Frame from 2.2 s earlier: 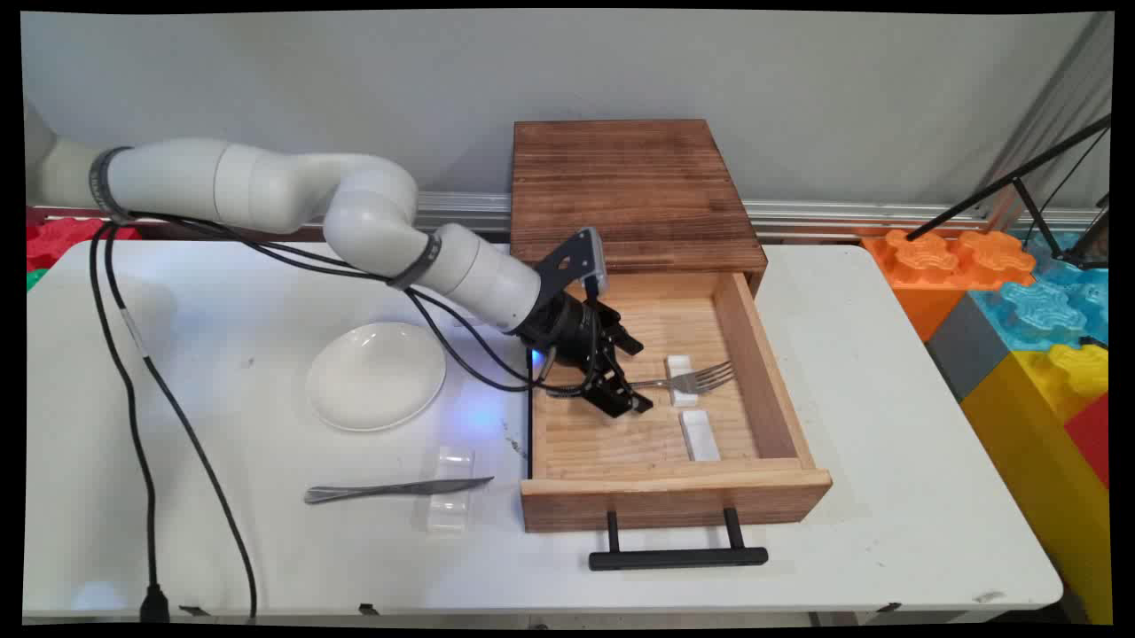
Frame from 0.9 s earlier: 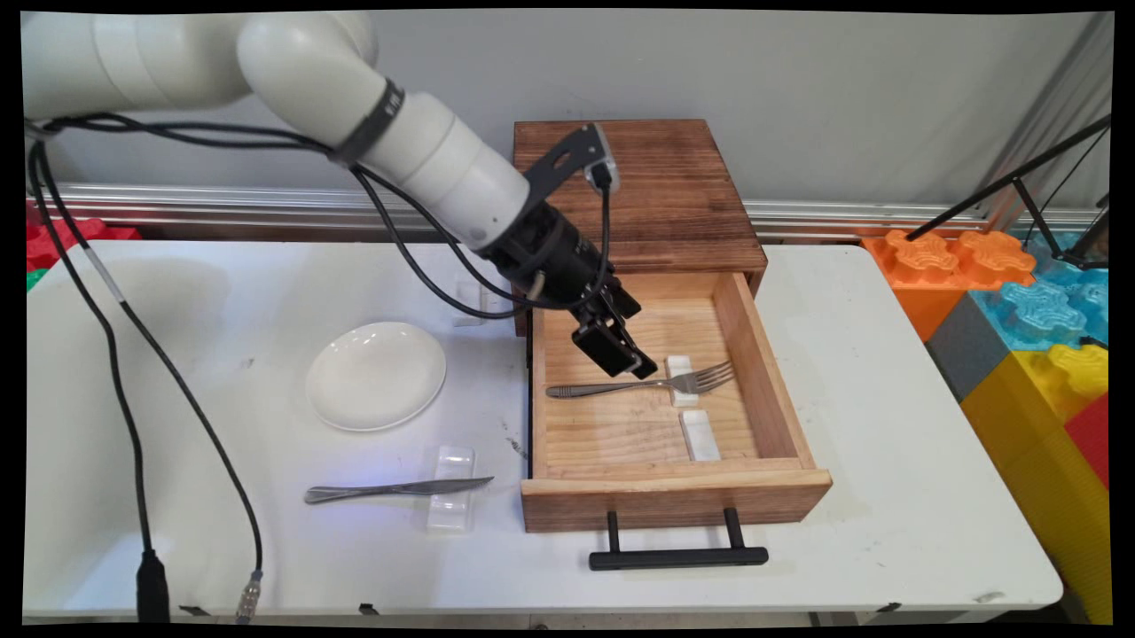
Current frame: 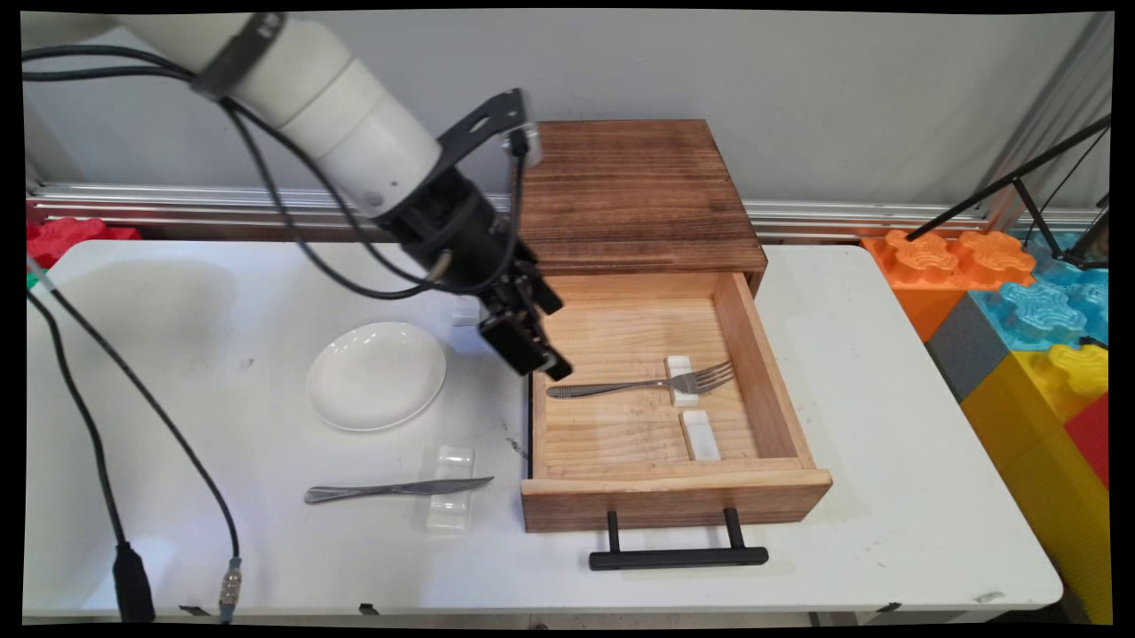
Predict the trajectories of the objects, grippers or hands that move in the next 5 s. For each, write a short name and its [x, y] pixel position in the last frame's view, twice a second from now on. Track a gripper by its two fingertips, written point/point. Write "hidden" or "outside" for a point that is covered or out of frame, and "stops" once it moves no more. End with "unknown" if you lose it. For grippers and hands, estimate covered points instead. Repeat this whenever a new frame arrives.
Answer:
black robot gripper: [569, 372]/[560, 307] [491, 402]/[491, 333] [429, 439]/[436, 367] [395, 473]/[407, 399] [383, 498]/[397, 424] [383, 514]/[397, 441] [390, 519]/[403, 447] [394, 514]/[405, 453] [398, 506]/[406, 465] [398, 493]/[403, 473] [395, 479]/[399, 468]

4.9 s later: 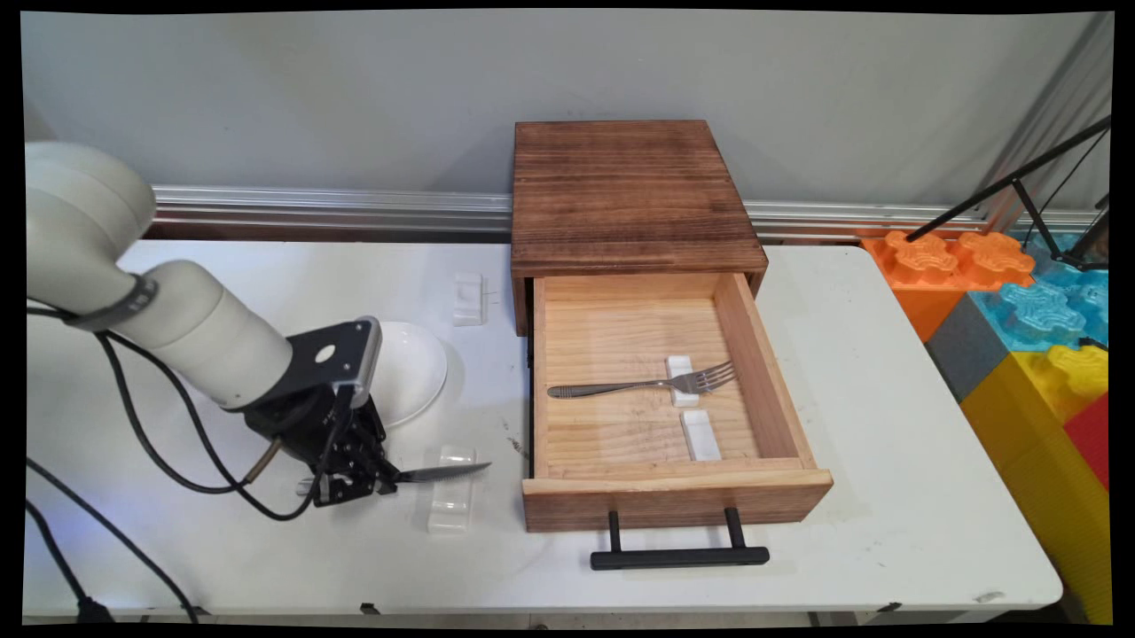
silver table knife: [394, 477] [392, 442] [439, 417] [489, 393] [544, 372] [608, 375] [660, 382] [673, 403] [671, 415] [666, 425] [662, 435]
black robot gripper: [395, 484]/[399, 473] [395, 451]/[399, 437] [440, 427]/[443, 413] [488, 404]/[491, 390] [543, 385]/[544, 370] [606, 388]/[605, 372] [658, 393]/[656, 377] [673, 413]/[670, 397] [671, 426]/[667, 410] [668, 434]/[664, 418] [664, 444]/[661, 428]

